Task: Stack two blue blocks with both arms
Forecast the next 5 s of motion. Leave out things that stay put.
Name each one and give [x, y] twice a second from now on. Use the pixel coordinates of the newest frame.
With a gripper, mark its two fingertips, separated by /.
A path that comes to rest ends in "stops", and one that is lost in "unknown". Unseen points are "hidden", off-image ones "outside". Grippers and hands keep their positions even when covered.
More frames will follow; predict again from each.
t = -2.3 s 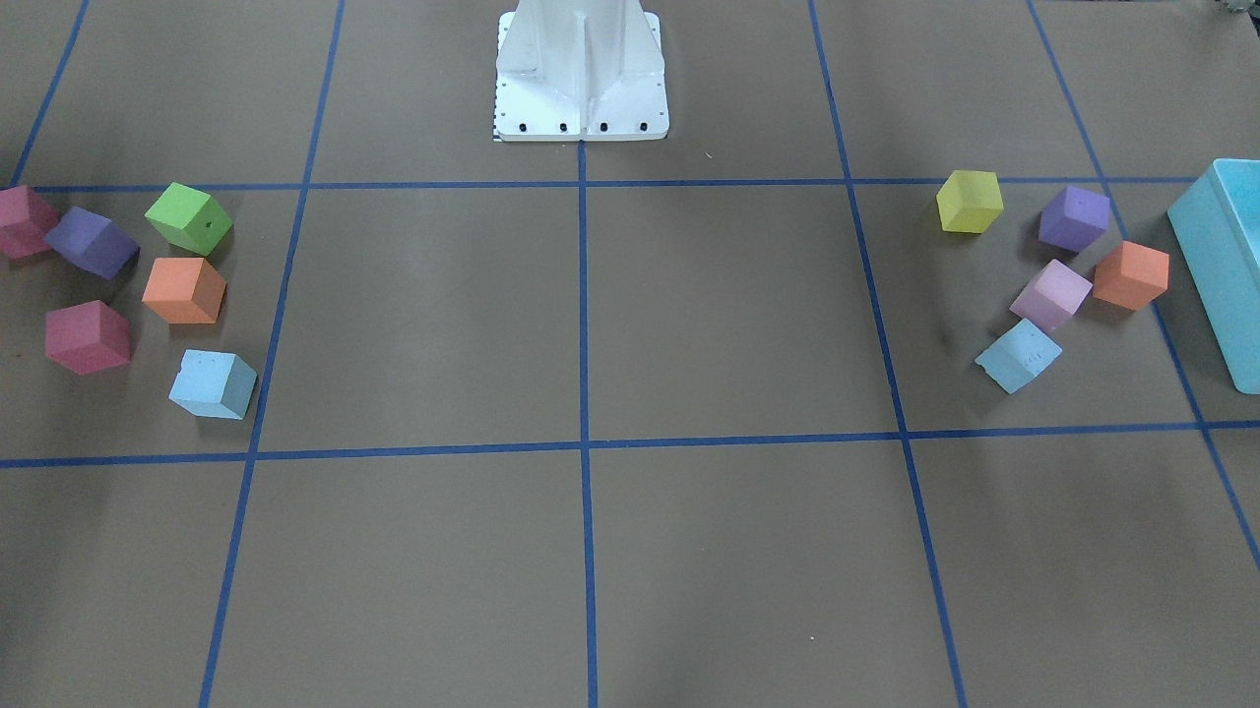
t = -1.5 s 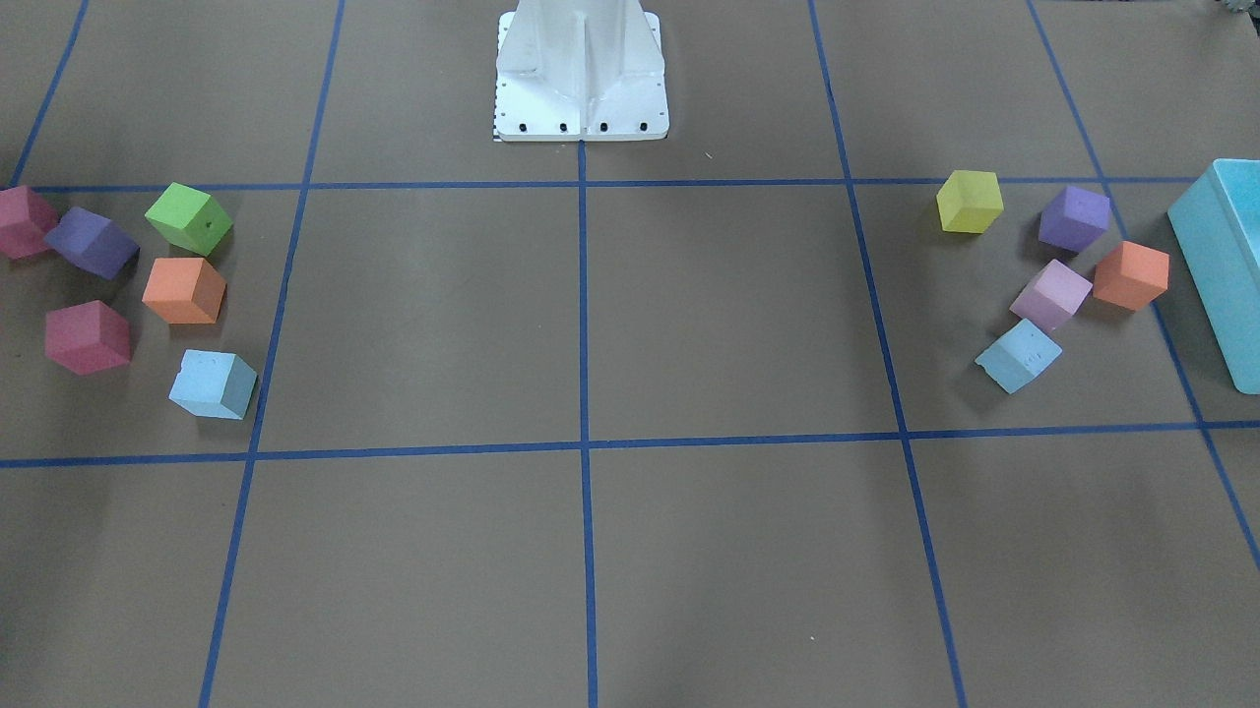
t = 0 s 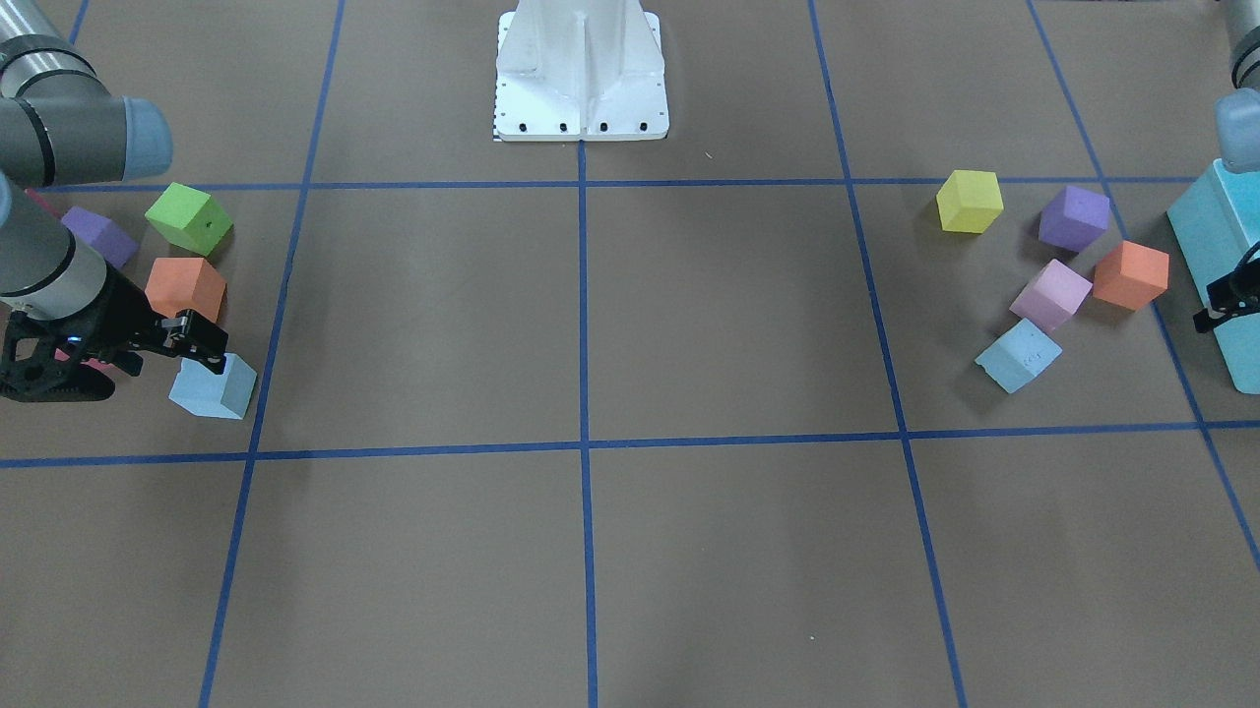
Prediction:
robot's left gripper: outside/[1201, 327] outside/[1200, 327] outside/[1200, 327] outside/[1200, 327] outside/[1200, 327] outside/[1200, 327] outside/[1198, 326] outside/[1183, 329] [1251, 342]/[1173, 331] stops
robot's right gripper: [217, 367]/[140, 368] [226, 371]/[147, 376] [226, 374]/[147, 378] [224, 378]/[146, 380] [233, 388]/[156, 388] [235, 400]/[159, 402] [242, 402]/[168, 402] [240, 400]/[169, 400] [238, 394]/[169, 394] [255, 389]/[195, 389] [254, 388]/[202, 389]

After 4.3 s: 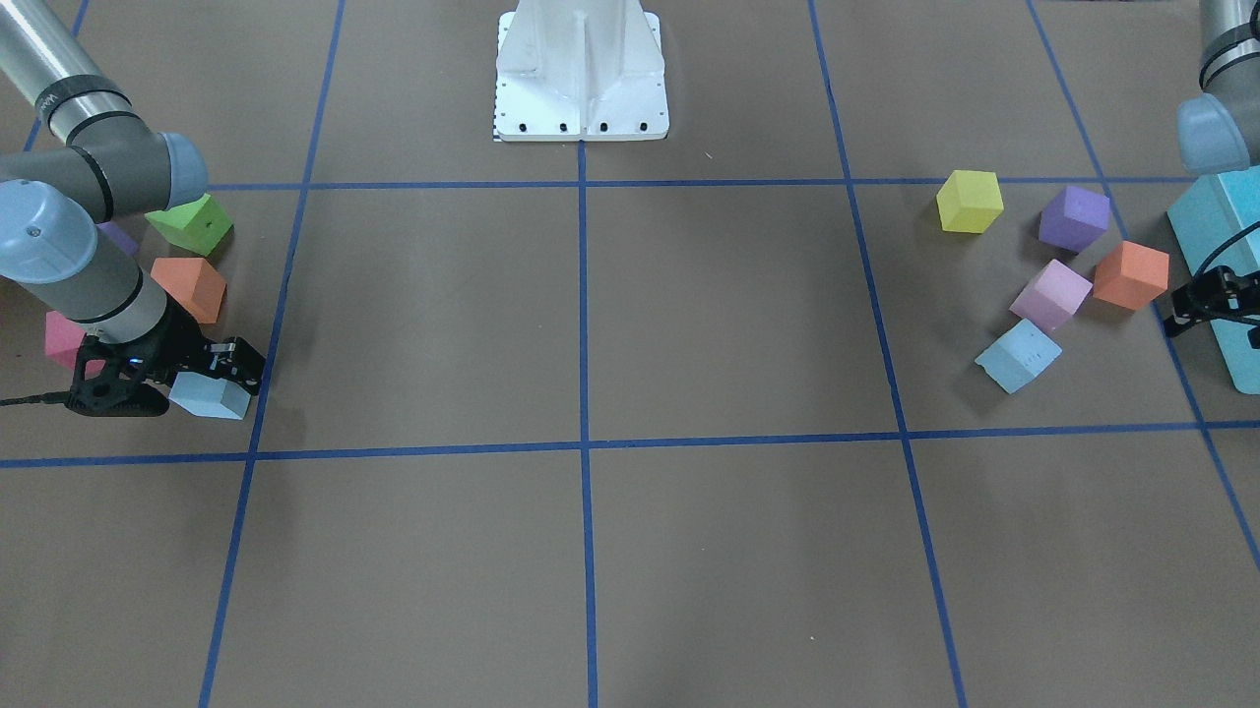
light blue block: [213, 384] [218, 385] [226, 382] [261, 353] [372, 320] [461, 300] [511, 298] [544, 295] [571, 293] stops
robot's left gripper: [1249, 342]/[1171, 332] [1248, 342]/[1171, 332] [1246, 342]/[1169, 332] [1203, 346]/[1129, 343] [1156, 349]/[1088, 354] [1116, 347]/[1057, 365] [1087, 345]/[1032, 369] [1078, 347]/[1023, 371] [1060, 354]/[1008, 378] [1052, 353]/[1000, 376] [1038, 347]/[989, 366]
robot's right gripper: [253, 390]/[188, 390] [254, 388]/[198, 389] [250, 387]/[207, 389] [289, 354]/[243, 356] [402, 317]/[355, 318] [493, 303]/[447, 301] [547, 303]/[502, 299] [582, 303]/[537, 300] [592, 297]/[549, 295] stops

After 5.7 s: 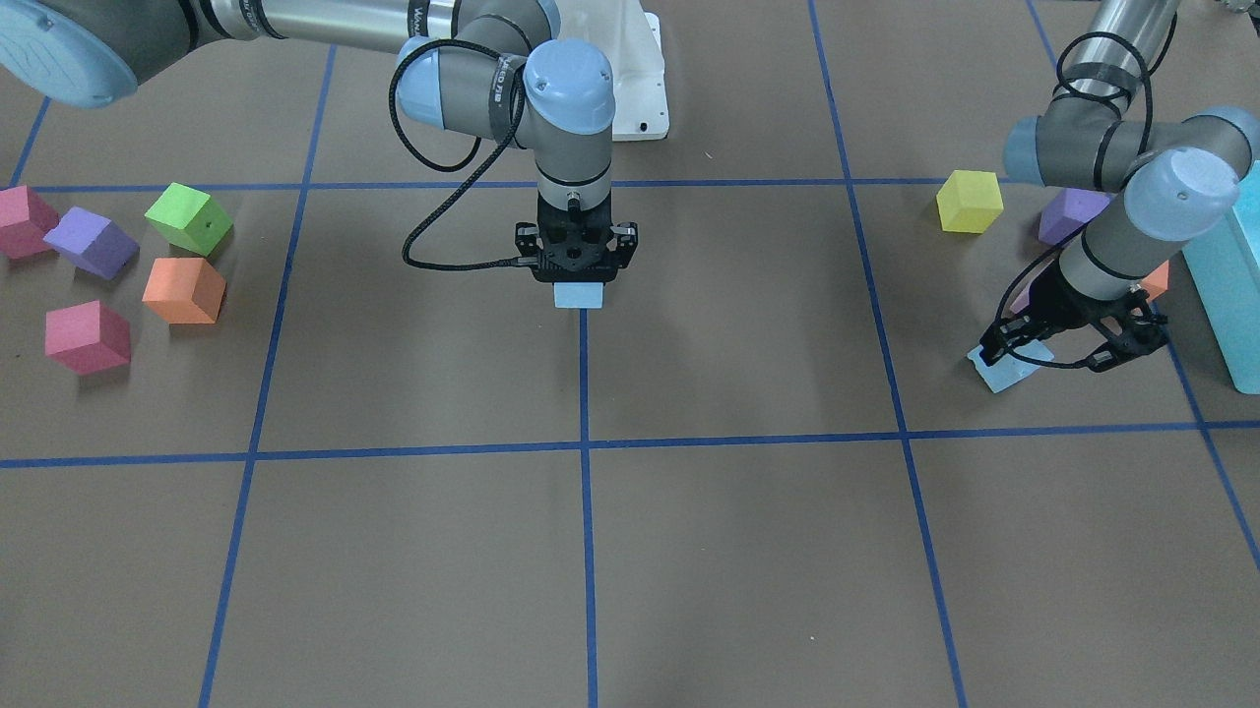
light blue block: [1010, 356] [1002, 354] [986, 351] [907, 342] [828, 334] [757, 320] [697, 300] [637, 280] [618, 267] [608, 266] [599, 267]
robot's left gripper: [1017, 350]/[986, 361] [1010, 347]/[978, 358] [999, 344]/[967, 353] [969, 337]/[934, 347] [851, 331]/[810, 336] [759, 318]/[716, 317] [683, 288]/[639, 284] [655, 278]/[611, 274] [636, 266]/[594, 262] [619, 279]/[577, 273] [611, 278]/[569, 272]
robot's right gripper: [597, 283]/[556, 283] [600, 287]/[559, 287] [604, 285]/[561, 285] [610, 288]/[542, 290] [524, 322]/[449, 322] [439, 357]/[360, 358] [395, 370]/[313, 375] stops

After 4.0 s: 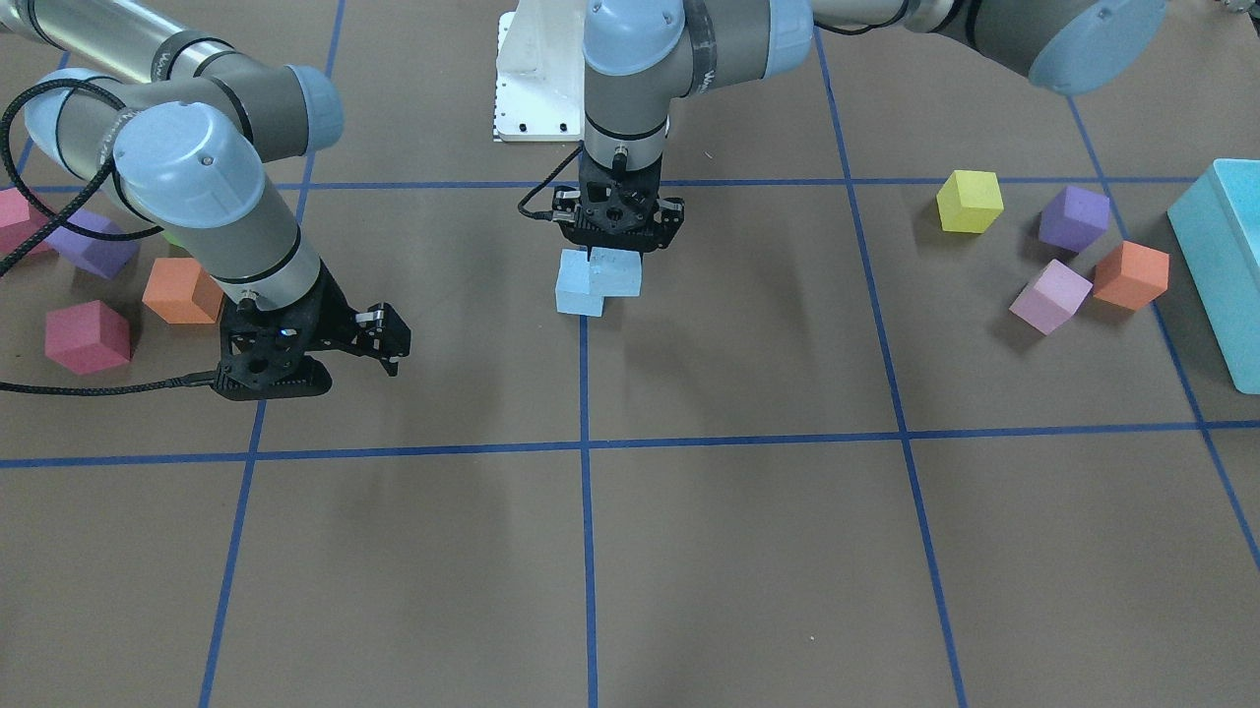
light blue block: [616, 265] [607, 266] [598, 267] [589, 267] stops
robot's left gripper: [634, 266]/[592, 261] [617, 280]/[576, 274] [610, 278]/[569, 271] [608, 272]/[566, 266] [608, 267]/[561, 259] [614, 262]/[548, 250] [624, 264]/[551, 249] [744, 309]/[662, 289] [1046, 347]/[956, 313] outside outside
robot's right gripper: [390, 370]/[308, 375] [390, 370]/[309, 375] [392, 369]/[311, 374] [394, 368]/[313, 373] [396, 367]/[315, 373] [397, 367]/[316, 372] [398, 366]/[318, 372] [334, 386]/[249, 397] [139, 407]/[49, 419] outside outside

